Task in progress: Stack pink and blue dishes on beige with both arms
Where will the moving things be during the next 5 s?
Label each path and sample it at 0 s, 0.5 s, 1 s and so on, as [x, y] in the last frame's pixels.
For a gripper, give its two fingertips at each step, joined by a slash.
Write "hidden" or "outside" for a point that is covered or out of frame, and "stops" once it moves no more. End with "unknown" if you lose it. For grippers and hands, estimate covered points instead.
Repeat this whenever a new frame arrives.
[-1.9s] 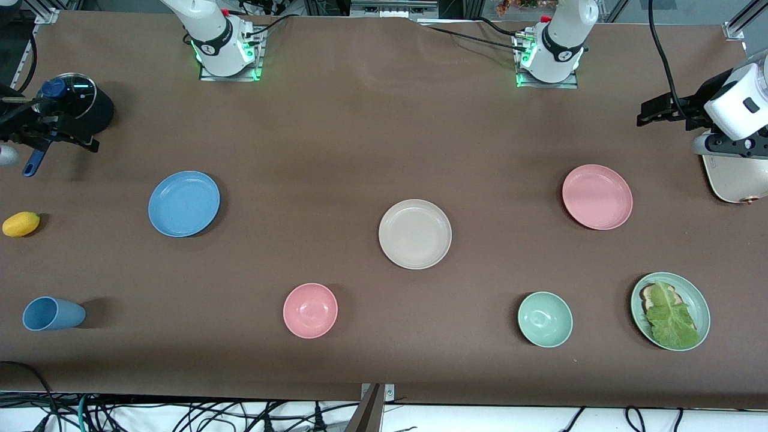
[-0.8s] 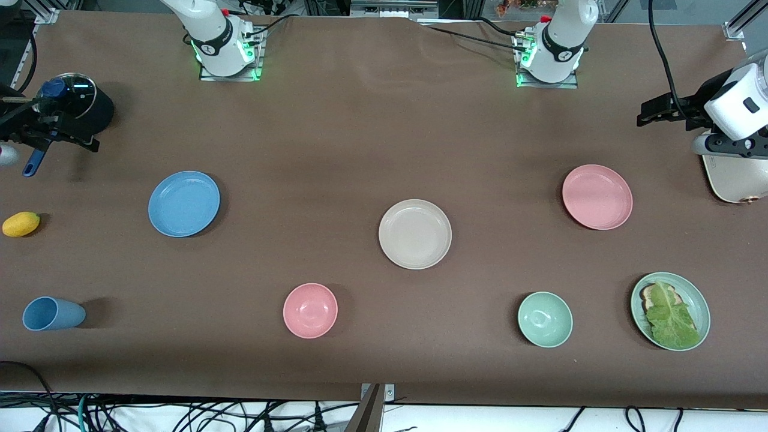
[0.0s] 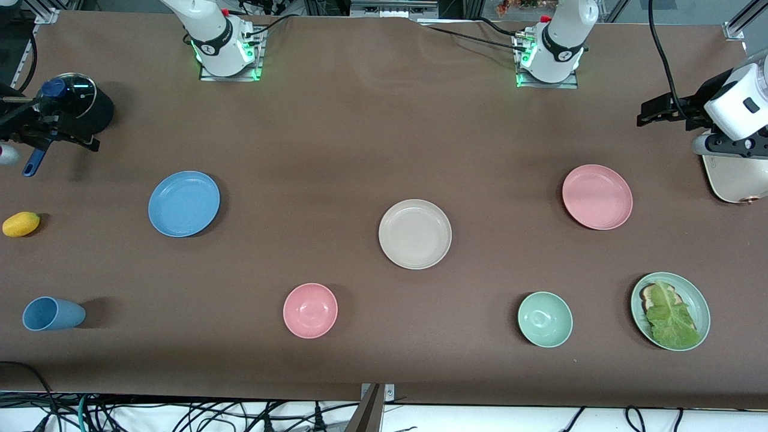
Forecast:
robot's left gripper: [640, 121]/[685, 125] [639, 124]/[684, 127] [621, 150]/[663, 154] [610, 159]/[651, 164] [611, 168]/[653, 174] [628, 178]/[670, 184] [647, 190]/[683, 199] [650, 196]/[681, 206] [650, 202]/[676, 212] [639, 207]/[661, 215] [634, 206]/[655, 214]

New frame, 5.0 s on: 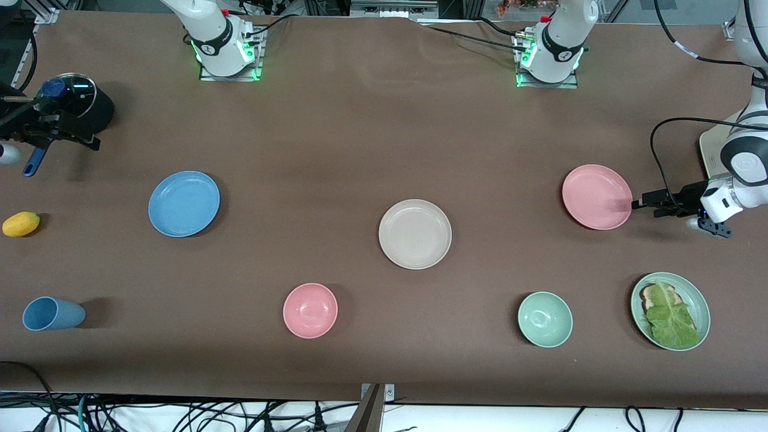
pink plate: [598, 197] [598, 197] [598, 197] [596, 199] [598, 202] [588, 209] [564, 217] [511, 220] [463, 222] [433, 223] [424, 226]
robot's left gripper: [634, 206]/[655, 213] [628, 203]/[648, 210] [624, 203]/[643, 208] [627, 206]/[632, 208] [630, 209]/[631, 209] [627, 217]/[629, 218] [600, 225]/[601, 225] [549, 223]/[550, 223] [497, 218]/[498, 218] [465, 215]/[467, 215] [450, 213]/[451, 212]

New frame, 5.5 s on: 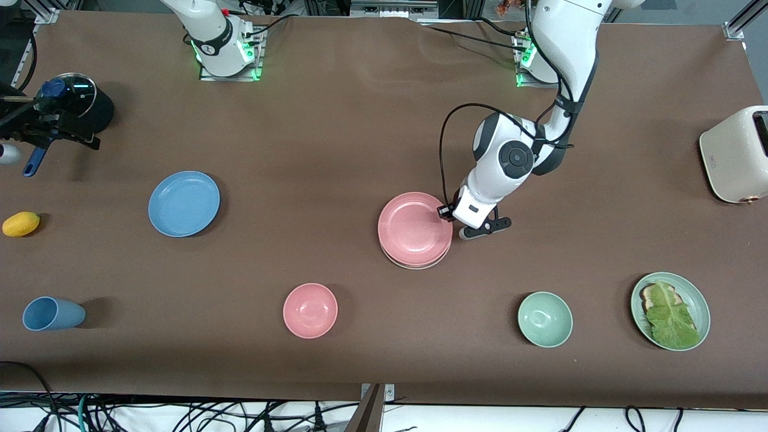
blue plate: [184, 204] [184, 204] [184, 204] [184, 204] [184, 204] [184, 204] [184, 204] [199, 204] [232, 205] [266, 206] [334, 212]
robot's left gripper: [448, 218]/[450, 218] [445, 220]/[452, 218] [450, 219]/[467, 215] [475, 208]/[497, 205] [488, 198]/[515, 195] [529, 189]/[569, 185] [568, 182]/[612, 176] [614, 184]/[660, 173] [649, 180]/[697, 176] [667, 172]/[715, 166] [645, 136]/[691, 132]
robot's right gripper: [50, 145]/[96, 146] [50, 145]/[96, 146] [47, 143]/[92, 145] [61, 161]/[101, 166] [107, 188]/[138, 191] [134, 198]/[157, 200] [151, 200]/[163, 202] [157, 202]/[158, 202] [158, 203]/[159, 203] [212, 201]/[213, 201] [301, 204]/[302, 204]

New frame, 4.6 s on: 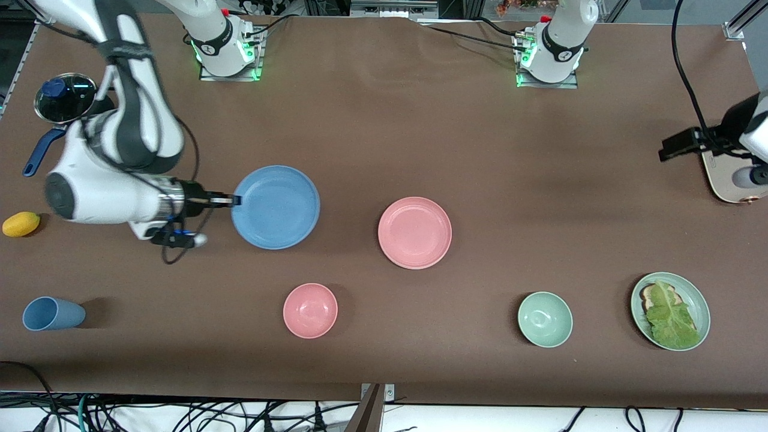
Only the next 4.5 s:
blue plate: [276, 206] [357, 215] [397, 208] [410, 224] [415, 230] stops
robot's left gripper: [662, 155]/[710, 150] [644, 135]/[691, 131] [650, 135]/[698, 137] [656, 128]/[705, 130] [657, 128]/[706, 130] [657, 128]/[705, 130] [657, 127]/[706, 130] stops
robot's right gripper: [238, 201]/[240, 201] [321, 207]/[322, 207] [364, 199]/[366, 199] [377, 215]/[379, 215] [381, 218]/[384, 219] [357, 226]/[381, 230] [265, 222]/[301, 226] [140, 195]/[178, 203] [101, 152]/[147, 157] [85, 153]/[130, 155]

